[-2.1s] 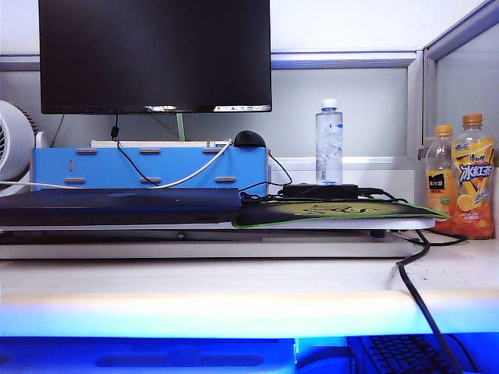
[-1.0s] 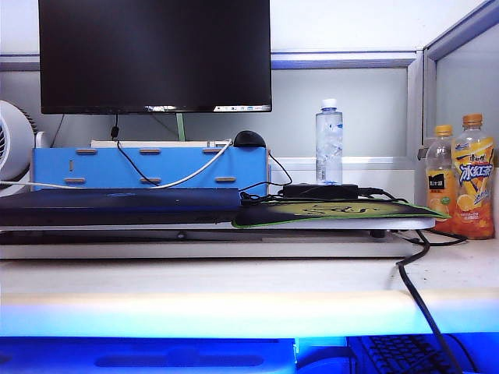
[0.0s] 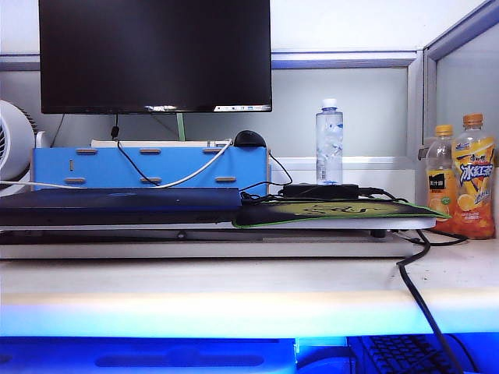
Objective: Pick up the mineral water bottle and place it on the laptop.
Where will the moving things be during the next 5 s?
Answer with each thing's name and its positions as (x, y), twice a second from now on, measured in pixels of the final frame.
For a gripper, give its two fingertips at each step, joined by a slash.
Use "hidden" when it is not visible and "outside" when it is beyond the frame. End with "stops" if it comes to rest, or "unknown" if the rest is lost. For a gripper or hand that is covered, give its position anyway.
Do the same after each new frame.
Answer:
clear mineral water bottle: (329, 143) (329, 143) (329, 143) (329, 143) (329, 143) (329, 143) (327, 142) (321, 142) (318, 142) (318, 141) (312, 126)
robot's right gripper: outside outside/(358, 22) (344, 23)/(388, 28) (314, 107)/(355, 102) (314, 122)/(353, 115) (324, 141)/(363, 134) (314, 140)/(351, 134) (315, 124)/(328, 122) (301, 118)/(337, 114) (305, 134)/(324, 132) (309, 125)/(321, 123)

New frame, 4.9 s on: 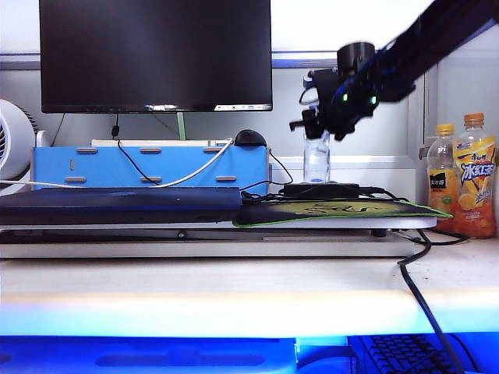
clear mineral water bottle: (317, 140) (288, 71) (224, 90) (167, 113) (155, 129) (148, 135) stops
robot's right gripper: (308, 131)/(321, 129) (280, 55)/(292, 58) (187, 39)/(198, 47) (159, 94)/(171, 100) (150, 123)/(162, 128) (121, 119)/(154, 130) (131, 28)/(165, 43) outside outside stops

